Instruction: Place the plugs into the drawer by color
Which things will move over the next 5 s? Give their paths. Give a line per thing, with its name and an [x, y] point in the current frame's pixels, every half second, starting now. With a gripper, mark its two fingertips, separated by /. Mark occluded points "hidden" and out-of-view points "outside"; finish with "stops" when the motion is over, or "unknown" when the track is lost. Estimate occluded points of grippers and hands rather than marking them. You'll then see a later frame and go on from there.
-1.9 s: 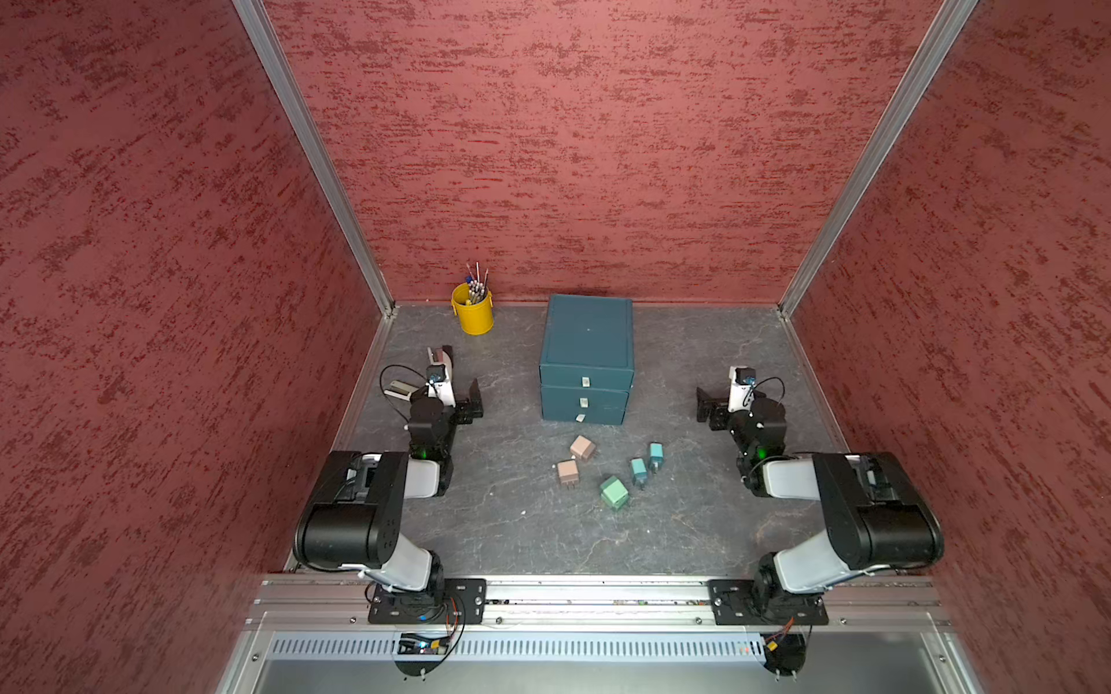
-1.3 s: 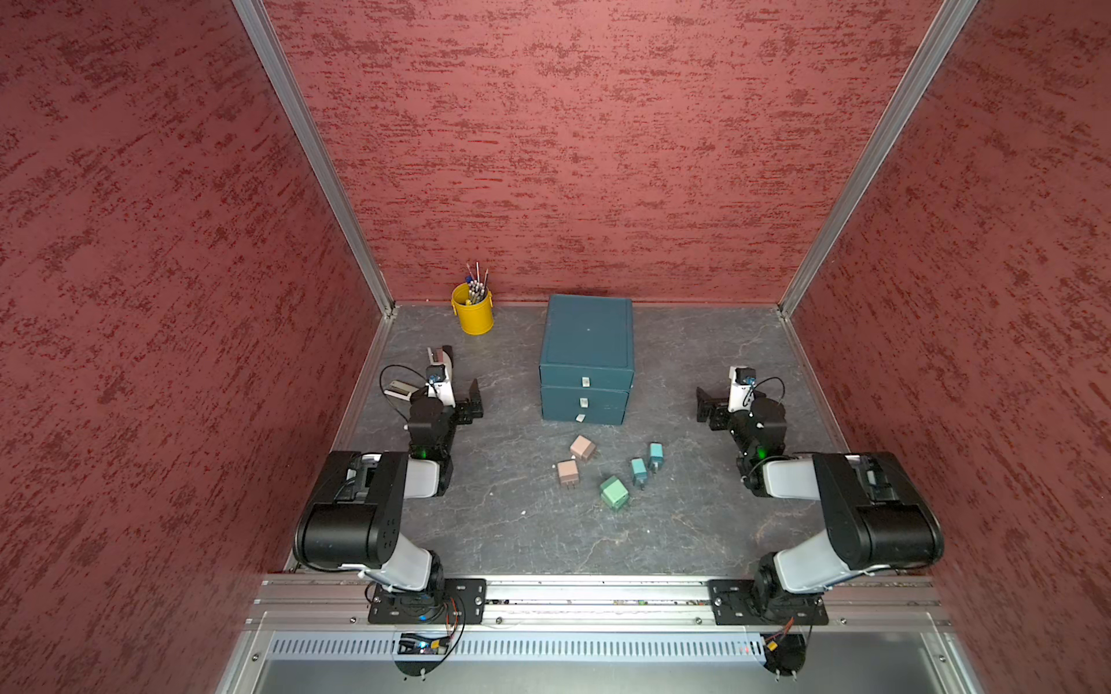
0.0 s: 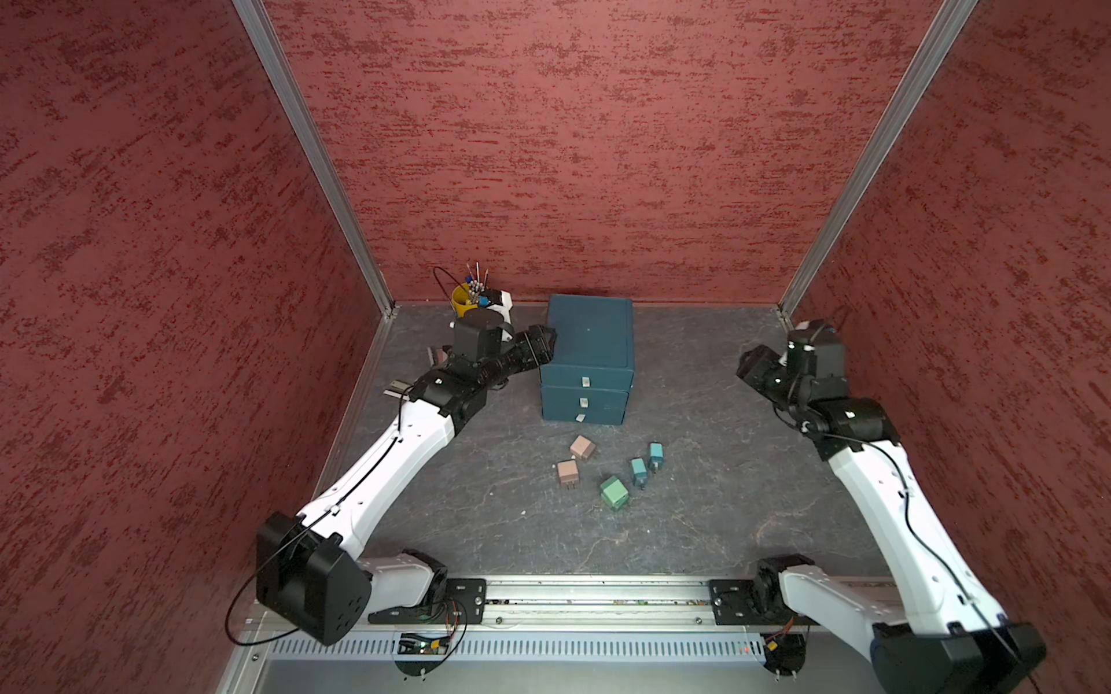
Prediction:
teal drawer with pull tab: [585, 375] [586, 375] [589, 376] [591, 376] [592, 376] [592, 376] [602, 389] [609, 408] stops
robot's left gripper: [526, 342]/[555, 333] [527, 344]/[554, 332] [540, 367]/[561, 356] [546, 370]/[564, 361] [545, 371]/[563, 362] [544, 371]/[562, 362] [546, 371]/[562, 363] [548, 371]/[564, 363] [543, 369]/[560, 360] [539, 355]/[557, 346] [553, 377]/[571, 368]
robot's right gripper: [743, 357]/[766, 373] [613, 405]/[634, 406] [585, 398]/[604, 399] [578, 380]/[595, 381] [585, 379]/[601, 381] [593, 383]/[594, 384] [608, 414]/[609, 414] [618, 441]/[619, 441] [615, 453]/[642, 451] [693, 435]/[722, 443] [671, 457]/[697, 470]

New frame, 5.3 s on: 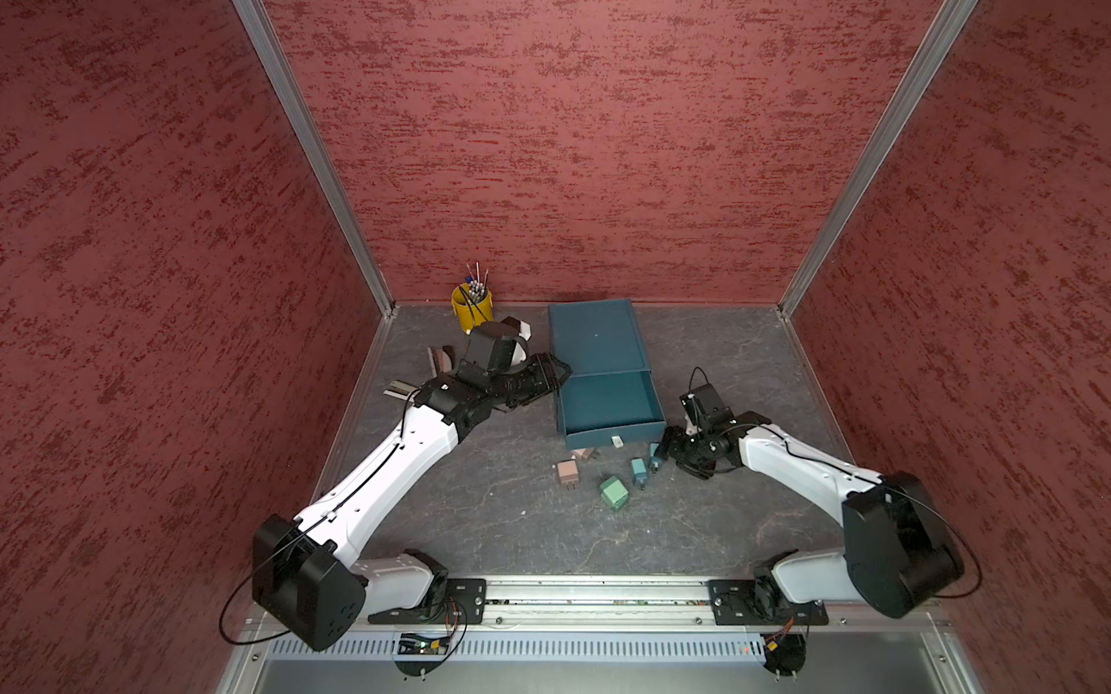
blue plug: [656, 455] [658, 455] [660, 455] hidden [656, 382] [641, 399] [627, 415] stops
robot's left gripper: [552, 380]/[571, 370] [552, 392]/[570, 382] [545, 383]/[562, 372] [543, 381]/[559, 369] [558, 396]/[575, 390] [552, 402]/[571, 397] [559, 395]/[566, 394] [557, 387]/[559, 387] [552, 384]/[555, 383] [543, 381]/[567, 379] [533, 372]/[558, 368]
robot's right gripper: [655, 453]/[680, 465] [650, 451]/[669, 460] [666, 447]/[682, 455] [685, 441]/[703, 449] [687, 383]/[707, 388] [623, 404]/[643, 405] [633, 393]/[659, 395] [699, 424]/[727, 435] [669, 476]/[694, 488] [644, 470]/[670, 481] [633, 471]/[657, 479]

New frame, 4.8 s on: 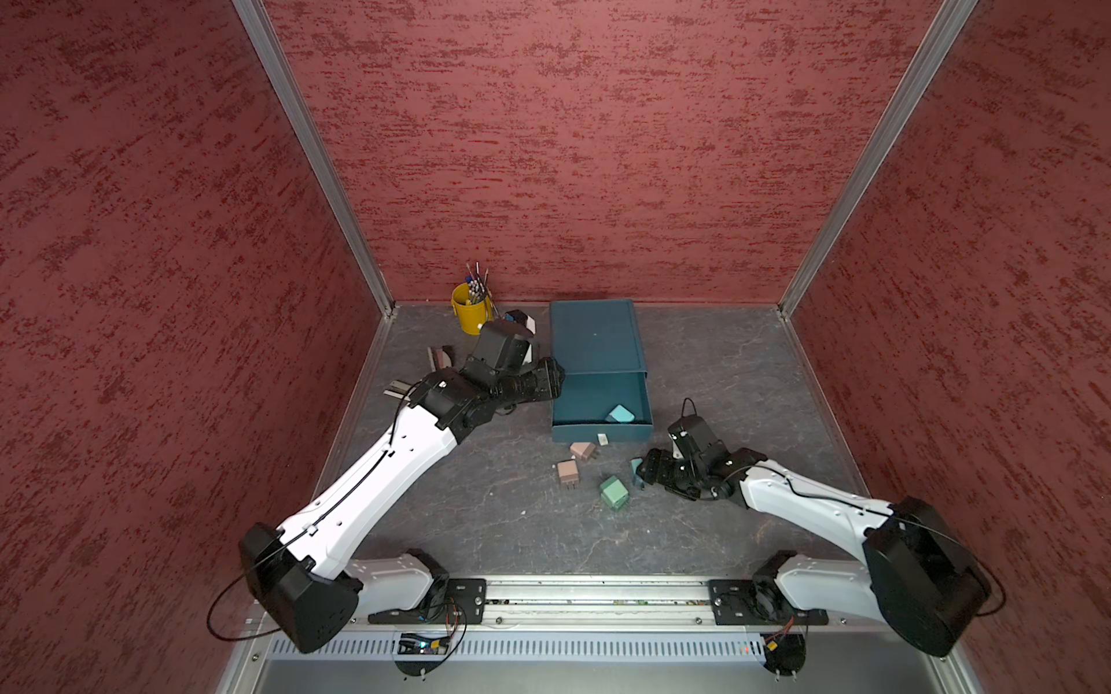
blue plug: [639, 470] [637, 467] [641, 465] [646, 462] hidden [685, 419] [676, 410] [653, 410] [626, 394] [614, 398] [614, 399]
robot's left gripper: [539, 376]/[564, 373] [532, 372]/[555, 366] [530, 377]/[552, 371] [526, 380]/[548, 373] [516, 383]/[537, 376] [514, 381]/[536, 373] [518, 383]/[540, 375] [522, 385]/[544, 377] [526, 380]/[551, 372] [535, 372]/[560, 363] [537, 373]/[561, 364]
robot's right gripper: [636, 471]/[662, 482] [634, 474]/[655, 482] [634, 468]/[658, 475] [641, 464]/[659, 470] [669, 464]/[687, 470] [682, 423]/[700, 429] [669, 416]/[687, 420] [647, 416]/[664, 419] [618, 399]/[636, 401] [607, 404]/[626, 406] [608, 406]/[628, 406]

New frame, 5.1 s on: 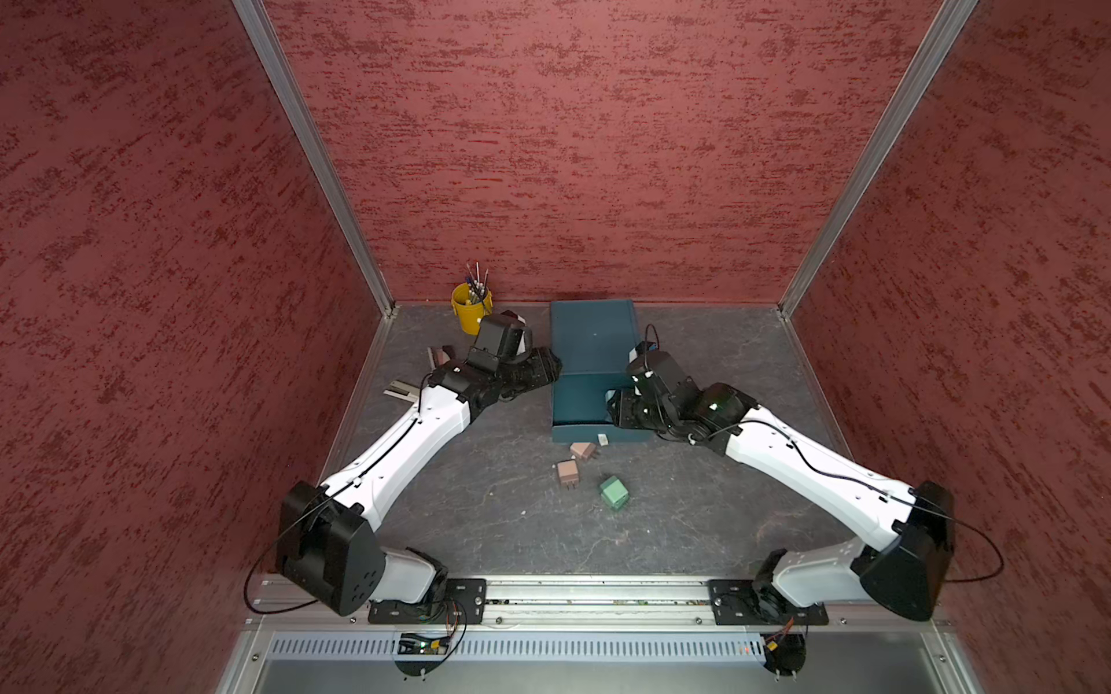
teal drawer with pull tab: [601, 406] [601, 406] [601, 406] [601, 406] [600, 406] [599, 406] [592, 398] [592, 388] stops
robot's right gripper: [609, 405]/[628, 406] [609, 405]/[628, 405] [608, 401]/[637, 401] [605, 433]/[630, 428] [600, 456]/[621, 454] [594, 449]/[608, 448] [586, 431]/[595, 430] [577, 413]/[597, 411] [578, 399]/[601, 399] [569, 390]/[600, 391] [596, 426]/[619, 430]

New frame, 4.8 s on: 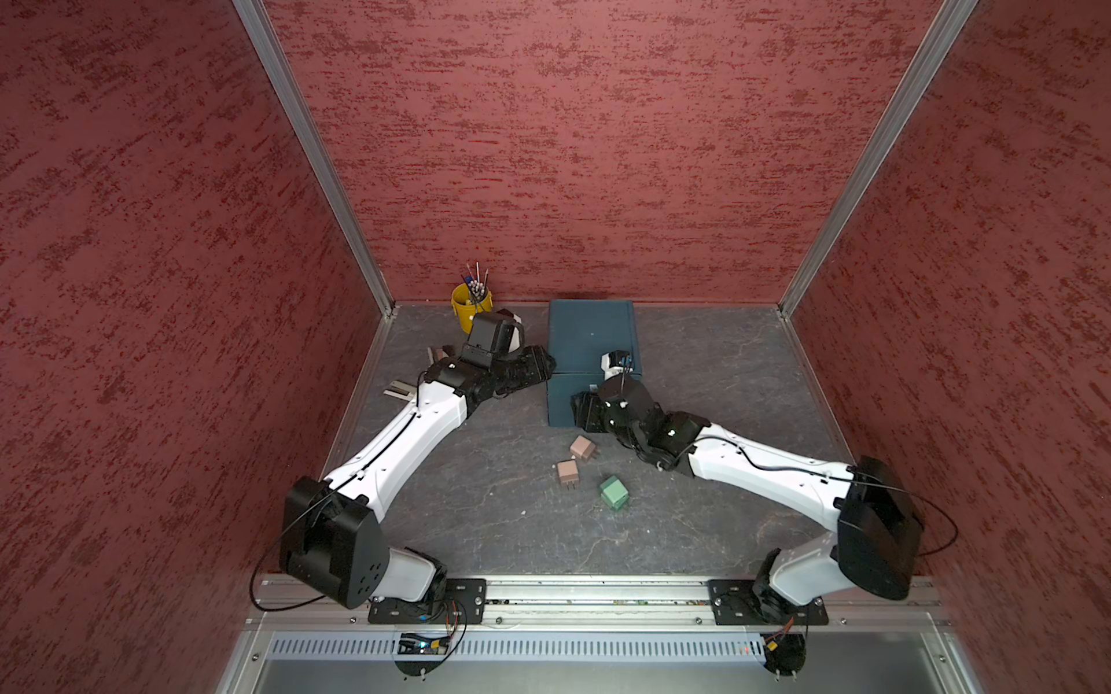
teal drawer with pull tab: [590, 404] [590, 404] [588, 403] [587, 401] [587, 401] [587, 401] [587, 405] [588, 416] [588, 426] stops
robot's right gripper: [573, 397]/[600, 399] [594, 421]/[611, 428] [585, 415]/[593, 419] [591, 406]/[591, 407] [598, 412]/[602, 415] [593, 407]/[602, 414] [588, 399]/[589, 399] [591, 427]/[592, 427] [591, 465]/[592, 466] [589, 461]/[606, 464] [619, 482]/[647, 480]

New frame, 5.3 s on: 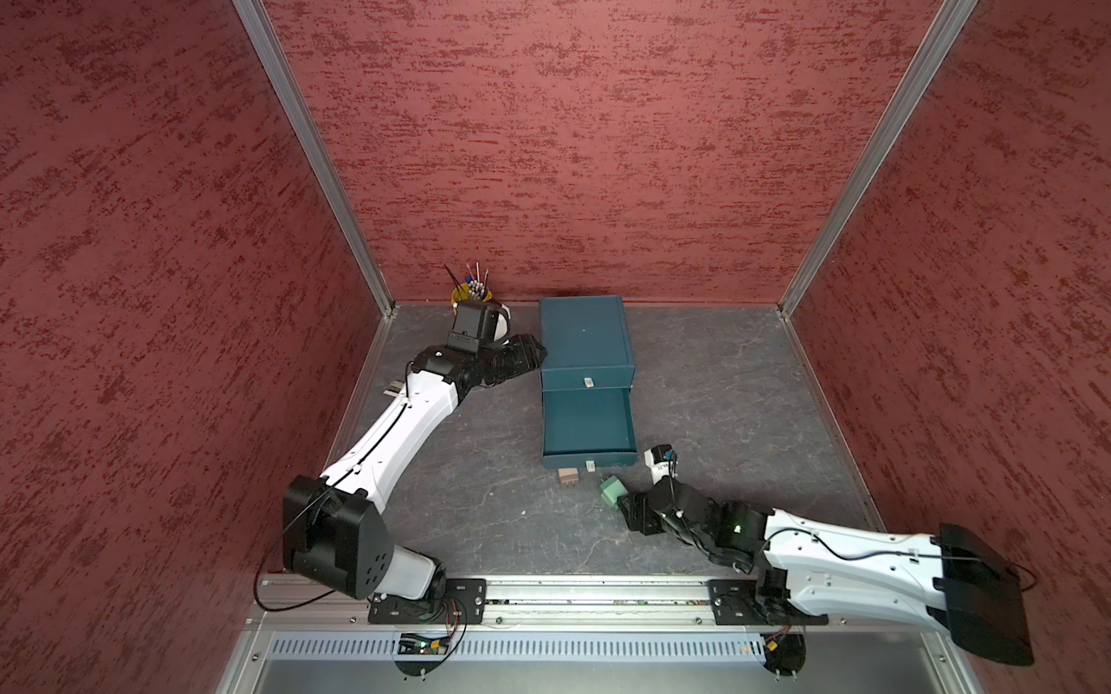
green plug: [613, 491] [613, 491] [612, 490] [612, 489] [613, 487] [610, 483] [623, 480] [659, 461] [629, 434] [604, 432] [608, 444]
robot's left gripper: [521, 362]/[545, 352] [511, 359]/[536, 348] [508, 367]/[533, 355] [508, 367]/[532, 355] [508, 367]/[532, 355] [507, 369]/[531, 357] [505, 369]/[529, 357] [503, 368]/[527, 356] [494, 368]/[520, 358] [515, 399]/[543, 396] [598, 468]/[638, 493]
robot's right gripper: [618, 502]/[647, 497] [608, 501]/[634, 495] [603, 500]/[626, 495] [612, 495]/[628, 492] [607, 499]/[641, 493] [599, 492]/[623, 489] [616, 487]/[632, 486] [677, 483]/[695, 485] [612, 440]/[632, 439] [593, 422]/[622, 422] [645, 392]/[682, 398]

